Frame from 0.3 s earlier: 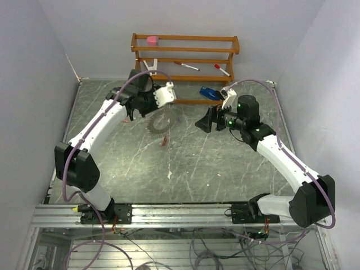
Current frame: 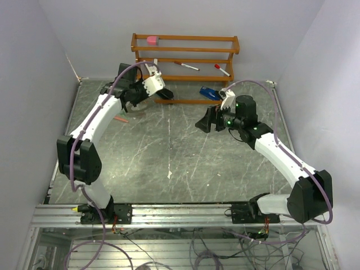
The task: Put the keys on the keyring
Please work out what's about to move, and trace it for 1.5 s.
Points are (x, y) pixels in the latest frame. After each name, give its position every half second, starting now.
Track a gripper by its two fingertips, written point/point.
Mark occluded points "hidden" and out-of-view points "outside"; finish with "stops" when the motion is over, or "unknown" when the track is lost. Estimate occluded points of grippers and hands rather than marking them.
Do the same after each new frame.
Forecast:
large metal keyring with tagged keys: (137, 106) (162, 112) (166, 124) (165, 125)
robot's left gripper: (142, 97)/(142, 97) (154, 103)/(154, 103) (165, 116)/(167, 122) (148, 107)/(158, 121)
robot's right gripper: (196, 124)/(209, 120) (197, 125)/(210, 122) (201, 128)/(215, 126) (209, 123)/(226, 125)

